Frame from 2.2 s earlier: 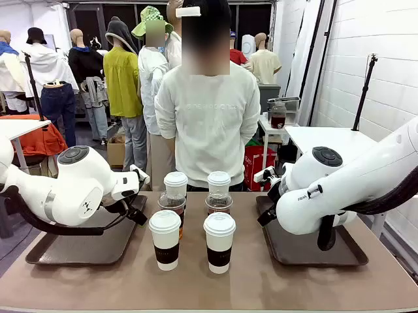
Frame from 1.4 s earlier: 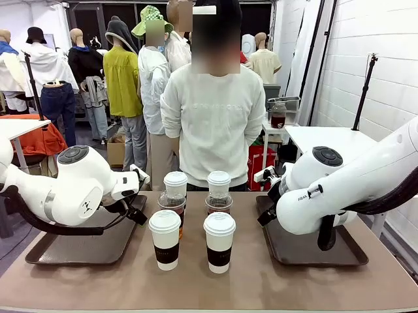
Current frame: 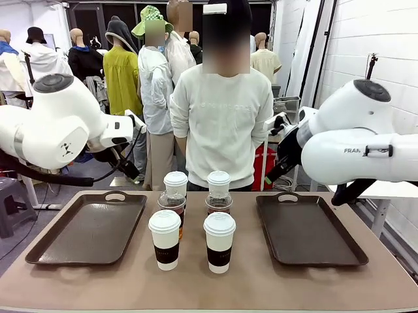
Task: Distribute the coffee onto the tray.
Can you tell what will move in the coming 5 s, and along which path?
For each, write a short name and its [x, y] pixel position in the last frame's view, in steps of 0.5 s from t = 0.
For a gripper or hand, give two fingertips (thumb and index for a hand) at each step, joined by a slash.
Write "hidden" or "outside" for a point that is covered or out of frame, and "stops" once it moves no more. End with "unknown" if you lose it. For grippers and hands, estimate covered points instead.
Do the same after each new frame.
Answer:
white lidded paper cup: [176, 194] [176, 194] [176, 194] [176, 194] [176, 194] [176, 194] [176, 192] [167, 187] [126, 174] [92, 189] [91, 189]
hand on the left: outside outside outside outside [182, 183]/[178, 190] [185, 162]/[174, 168] [186, 164]/[173, 171] [179, 168]/[163, 176] [138, 157]/[117, 159] [114, 174]/[91, 173] [159, 164]/[145, 164]
hand on the right: outside outside outside outside [249, 186]/[251, 192] [249, 192]/[251, 198] [247, 192]/[250, 198] [246, 192]/[249, 198] [246, 192]/[249, 198] [248, 192]/[251, 198] [254, 192]/[257, 199]
robot's left gripper: [139, 182]/[120, 167] [136, 174]/[117, 160] [128, 157]/[111, 145] [127, 153]/[112, 144] stops
robot's right gripper: [286, 168]/[267, 181] [288, 162]/[271, 175] [296, 149]/[282, 161] [294, 145]/[281, 155] [293, 145]/[281, 156] [294, 145]/[281, 155] [294, 145]/[281, 155] [295, 143]/[284, 154] [298, 148]/[291, 162] [290, 159]/[289, 175] [289, 165]/[288, 179]

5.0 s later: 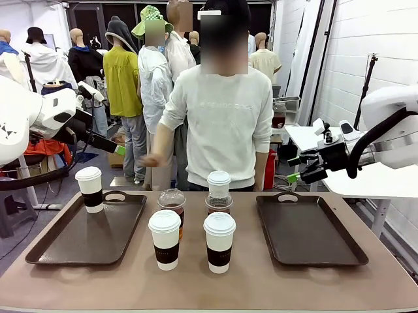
white lidded paper cup: [219, 241] [219, 241] [219, 241] [219, 241] [219, 241] [219, 241] [219, 241] [219, 241] [227, 209] [211, 149] [192, 140]
hand on the left: [159, 164]/[145, 164] [180, 180]/[175, 183] [182, 187]/[178, 192] [183, 191]/[179, 197] [174, 190]/[169, 197] [173, 190]/[169, 197] [174, 189]/[170, 196] [175, 187]/[171, 195] [176, 175]/[171, 181] [191, 121]/[182, 132] [188, 121]/[178, 133]
hand on the right: [254, 192]/[257, 199] [256, 193]/[258, 199] [251, 192]/[254, 198] [247, 185]/[249, 192] [246, 155]/[247, 164] [226, 167]/[232, 177] [213, 201]/[224, 217] [209, 213]/[220, 240] [218, 178]/[228, 201] [204, 130]/[213, 143] [185, 127]/[190, 139]
robot's right gripper: [289, 165]/[288, 179] [290, 166]/[290, 180] [283, 170]/[286, 183] [285, 179]/[289, 192] [281, 191]/[288, 205] [279, 200]/[286, 213] [265, 198]/[270, 210] [249, 206]/[254, 218] [263, 196]/[267, 208] [267, 198]/[271, 209] [267, 198]/[271, 209]

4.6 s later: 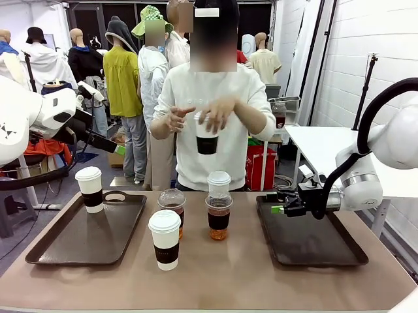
white lidded paper cup: [207, 136] [189, 140] [164, 139] [125, 153] [93, 177] [72, 201] [66, 206] stops
hand on the left: [195, 108]/[185, 121] [186, 124]/[176, 136] [162, 126]/[155, 140] [132, 134]/[114, 145] [109, 156]/[81, 165] [88, 183]/[59, 190] [95, 178]/[67, 179] [151, 174]/[139, 177] [186, 185]/[183, 191] [186, 191]/[182, 198] [184, 191]/[180, 198]
hand on the right: [200, 120]/[208, 131] [181, 129]/[185, 140] [194, 138]/[197, 153] [232, 168]/[236, 179] [250, 187]/[253, 193] [252, 188]/[256, 194] [254, 187]/[258, 194] [258, 188]/[261, 195] stops
robot's right gripper: [267, 198]/[271, 209] [267, 198]/[271, 209] [267, 198]/[271, 210] [257, 200]/[260, 211] [244, 207]/[247, 218] [237, 210]/[238, 221] [228, 211]/[229, 223] [225, 212]/[226, 224] [220, 212]/[222, 224] [217, 212]/[219, 223] [214, 214]/[216, 222]

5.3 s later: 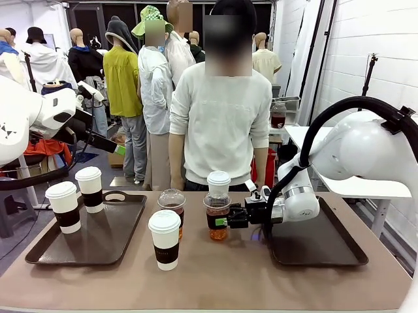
white lidded paper cup: [219, 193] [219, 193] [219, 193] [219, 193] [210, 180] [186, 159] [150, 164] [130, 179] [118, 188] stops
clear plastic cup of coffee: [217, 215] [235, 203] [255, 191] [282, 185] [282, 185] [282, 186] [283, 188] [283, 190] stops
hand on the left: [183, 191]/[178, 198] [180, 190]/[176, 197] [178, 190]/[174, 197] [177, 189]/[172, 196] [182, 169]/[176, 177] [185, 143]/[175, 151] [161, 143]/[138, 149] [142, 163]/[117, 164] [148, 170]/[127, 170] [191, 158]/[182, 162] [214, 160]/[206, 167]
hand on the right: [256, 189]/[259, 196] [239, 179]/[242, 184] [226, 173]/[228, 179] [227, 185]/[223, 202] [215, 175]/[211, 187] [194, 158]/[192, 166] [204, 158]/[202, 171] [234, 178]/[236, 187] [254, 190]/[257, 197] [255, 191]/[259, 198] [257, 192]/[260, 198]
robot's right gripper: [214, 214]/[216, 222] [223, 211]/[225, 217] [252, 191]/[255, 197] [277, 186]/[279, 192] [278, 186]/[280, 192] [278, 188]/[280, 194] [280, 190]/[282, 196] [280, 192]/[282, 198] stops

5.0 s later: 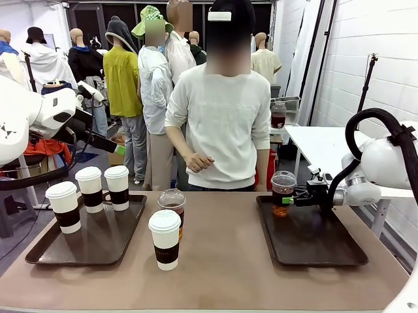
white lidded paper cup: [166, 239] [166, 239] [166, 239] [164, 238] [145, 225] [104, 211] [64, 217] [54, 220] stops
hand on the left: [214, 160]/[206, 167] [204, 150]/[195, 157] [194, 184]/[178, 194] [183, 210]/[164, 225] [161, 199]/[141, 213] [121, 188]/[96, 198] [80, 201]/[49, 207] [82, 192]/[51, 197] [137, 166]/[118, 169] [196, 162]/[188, 166] [191, 174]/[185, 179]
hand on the right: [257, 192]/[260, 198] [250, 191]/[254, 198] [247, 190]/[251, 196] [246, 189]/[249, 195] [247, 189]/[250, 195] [248, 189]/[251, 195] [250, 186]/[253, 193] [248, 186]/[252, 193] [251, 188]/[255, 195] [255, 190]/[258, 197] [256, 190]/[259, 197]
robot's right gripper: [279, 193]/[282, 200] [283, 194]/[286, 201] [292, 198]/[294, 204] [297, 200]/[299, 207] [297, 200]/[298, 207] [298, 200]/[299, 207] [292, 207]/[296, 214] [271, 211]/[276, 221] [249, 216]/[252, 226] [234, 216]/[235, 227] [234, 216]/[235, 227]

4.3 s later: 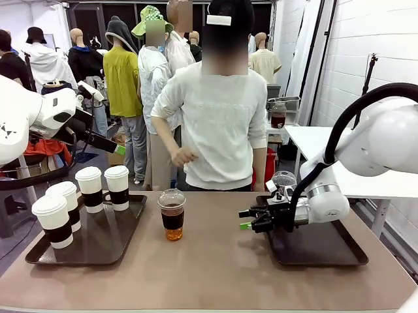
hand on the left: [197, 157]/[189, 161] [193, 169]/[186, 174] [189, 181]/[183, 186] outside outside outside outside outside outside outside outside
robot's right gripper: [239, 216]/[239, 227] [234, 216]/[235, 227] [234, 216]/[235, 227] [225, 214]/[225, 225] [209, 217]/[209, 229] [199, 213]/[199, 226] [193, 211]/[192, 223] [189, 211]/[187, 223] [184, 212]/[182, 224] [180, 212]/[178, 224] [174, 212]/[172, 223]

